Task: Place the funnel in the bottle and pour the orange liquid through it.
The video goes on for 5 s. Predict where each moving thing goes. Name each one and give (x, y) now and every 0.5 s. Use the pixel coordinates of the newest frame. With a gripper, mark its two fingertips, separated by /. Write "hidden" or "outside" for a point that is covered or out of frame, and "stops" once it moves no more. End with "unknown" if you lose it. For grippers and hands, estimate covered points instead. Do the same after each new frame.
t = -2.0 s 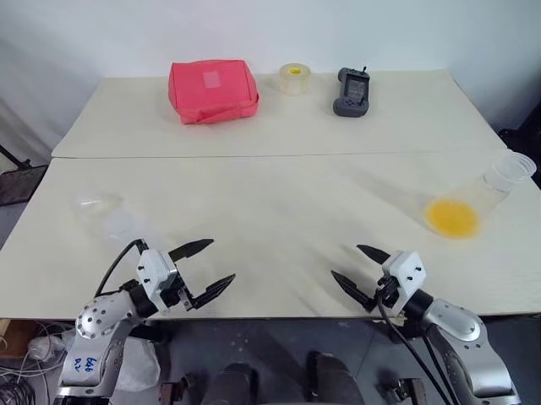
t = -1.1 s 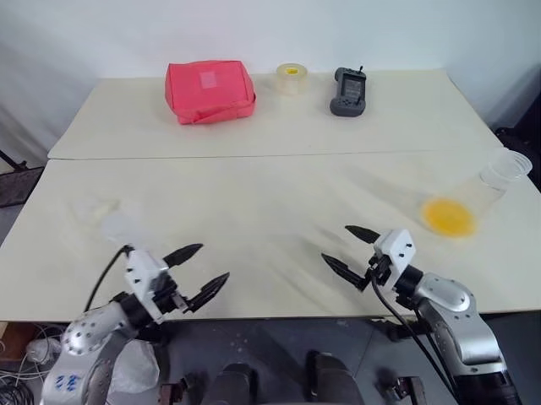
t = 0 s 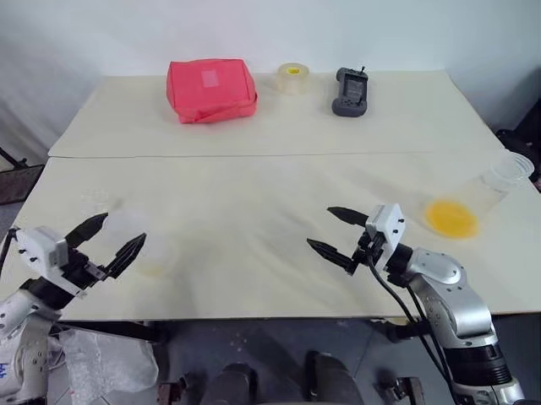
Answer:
small translucent conical bottle: (141, 242) (132, 233) (219, 193) (283, 197) (290, 209) stops
clear funnel: (100, 209) (100, 209) (100, 209) (100, 209) (103, 210) (102, 210) (101, 209) (101, 209) (101, 209) (99, 209) (113, 196)
left gripper: (108, 213)/(146, 234) (114, 205)/(147, 212) (211, 162)/(238, 180) (282, 167)/(303, 190) (292, 174)/(306, 208) (215, 181)/(240, 205) (139, 187)/(173, 202) (75, 211)/(117, 212) (62, 206)/(103, 202) (67, 200)/(98, 198) (98, 190)/(112, 190)
right gripper: (327, 208)/(306, 239) (336, 215)/(314, 244) (344, 219)/(325, 250) (348, 216)/(325, 246) (351, 214)/(326, 245) (336, 216)/(320, 255) (322, 219)/(314, 265) (313, 218)/(308, 264) (311, 220)/(306, 266) (320, 219)/(312, 264) (322, 210)/(312, 256)

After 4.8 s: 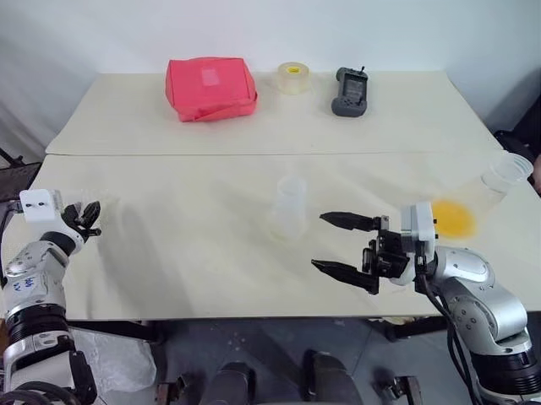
clear funnel: (100, 209) (133, 175) (175, 142) (240, 131) (269, 143) (283, 152) (286, 157) (289, 163) (291, 170) stops
left gripper: (81, 202)/(98, 202) (124, 171)/(134, 173) (175, 142)/(178, 146) (241, 138)/(243, 144) (268, 148)/(269, 155) (280, 156)/(280, 163) (284, 161)/(281, 169) (293, 154)/(279, 183) (306, 145)/(283, 191) (318, 128)/(295, 181) (263, 132)/(269, 170)
right gripper: (320, 216)/(311, 261) (325, 201)/(314, 249) (332, 185)/(318, 233) (347, 181)/(328, 224) (362, 190)/(339, 229) (375, 187)/(349, 224) (380, 207)/(354, 241) (384, 208)/(355, 241) (386, 204)/(356, 238) (389, 200)/(358, 235) (407, 191)/(370, 220)

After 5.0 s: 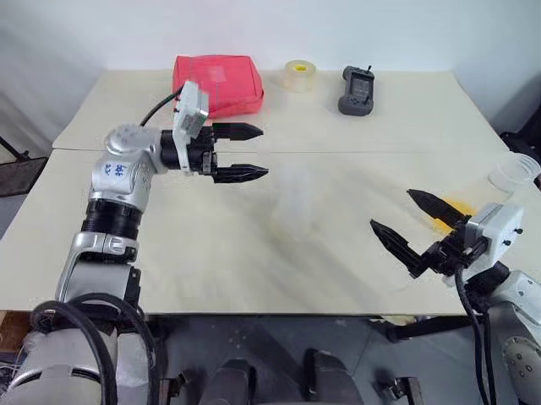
small translucent conical bottle: (292, 209) (292, 209) (292, 209) (292, 209) (290, 209) (288, 208) (287, 208) (285, 208) stops
large clear plastic bottle: (482, 197) (482, 197) (478, 196) (478, 196) (480, 189) (481, 182) (417, 163) (351, 142) (347, 126) (348, 110) (348, 102)
left gripper: (263, 132)/(269, 170) (249, 174)/(254, 204) (252, 191)/(255, 222) (245, 188)/(250, 221) (245, 187)/(252, 220) (246, 186)/(254, 219) (246, 184)/(251, 217) (246, 180)/(249, 214) (248, 177)/(251, 212) stops
right gripper: (407, 191)/(370, 220) (467, 210)/(412, 217) (538, 231)/(476, 224) (539, 194)/(489, 188) (534, 172)/(486, 172) (527, 150)/(482, 157) (442, 126)/(404, 142) (341, 113)/(319, 144) (309, 117)/(306, 159) (304, 115)/(303, 158) (301, 117)/(302, 155)

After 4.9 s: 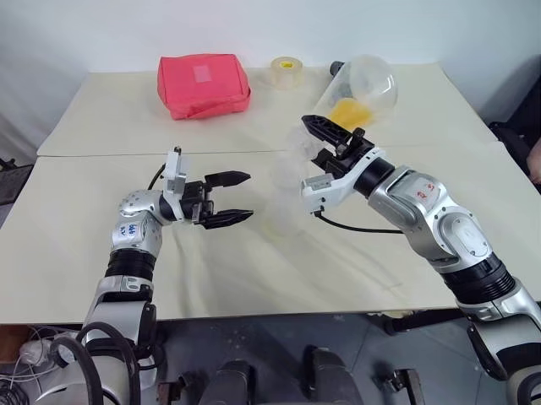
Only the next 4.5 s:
large clear plastic bottle: (348, 103) (346, 99) (344, 95) (342, 89) (340, 88) (337, 87) (344, 102) (374, 143) (404, 178) (407, 174)
left gripper: (250, 176)/(254, 212) (249, 175)/(253, 211) (248, 175)/(252, 209) (245, 173)/(249, 208) (244, 173)/(248, 207) (244, 172)/(248, 207) (244, 171)/(249, 204) (243, 168)/(250, 199) (239, 167)/(249, 194) (235, 167)/(249, 191)
right gripper: (302, 116)/(302, 155) (299, 118)/(301, 154) (297, 119)/(301, 153) (293, 117)/(299, 150) (291, 119)/(297, 151) (288, 120)/(295, 152) (316, 104)/(306, 137) (390, 105)/(353, 125) (444, 134)/(401, 139) (456, 115)/(406, 124)

